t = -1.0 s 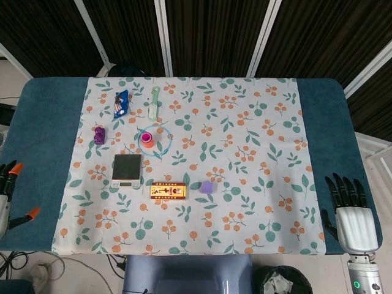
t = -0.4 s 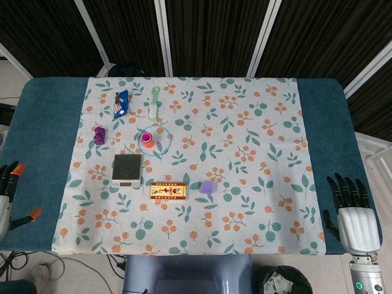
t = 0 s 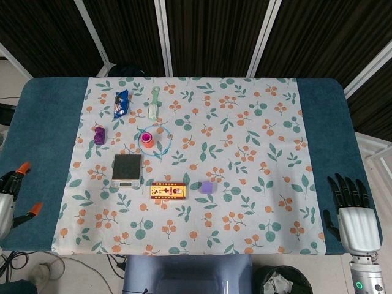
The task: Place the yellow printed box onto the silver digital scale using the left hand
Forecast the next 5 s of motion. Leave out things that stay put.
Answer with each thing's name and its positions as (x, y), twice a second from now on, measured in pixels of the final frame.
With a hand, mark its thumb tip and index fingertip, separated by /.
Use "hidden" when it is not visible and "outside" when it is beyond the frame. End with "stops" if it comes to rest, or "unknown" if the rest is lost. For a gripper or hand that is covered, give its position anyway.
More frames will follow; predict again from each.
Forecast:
left robot hand: (41, 203)/(29, 163) (57, 190)/(65, 161) (81, 198)/(96, 175) (91, 203)/(104, 182) (97, 203)/(110, 182) (99, 203)/(112, 183) (100, 204)/(113, 184) (100, 203)/(114, 184) (101, 201)/(115, 179) (107, 205)/(119, 166) (129, 198)/(142, 155)

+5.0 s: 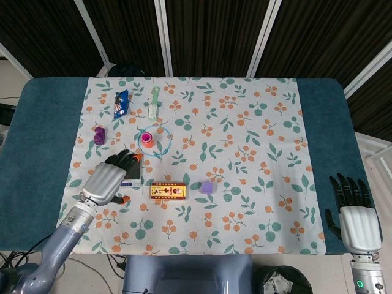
yellow printed box: (168, 190) (168, 190) (168, 190) (168, 191) (168, 191) (163, 184) (143, 171) (124, 166) stops
left robot hand: (129, 198)/(142, 155) (156, 208)/(170, 167) (162, 206)/(175, 169) (164, 206)/(176, 174) (164, 204)/(175, 178) (159, 197)/(169, 172) (137, 185)/(148, 158) (116, 179)/(128, 152) (118, 181)/(132, 154) (116, 180)/(129, 152) (115, 179)/(129, 145)

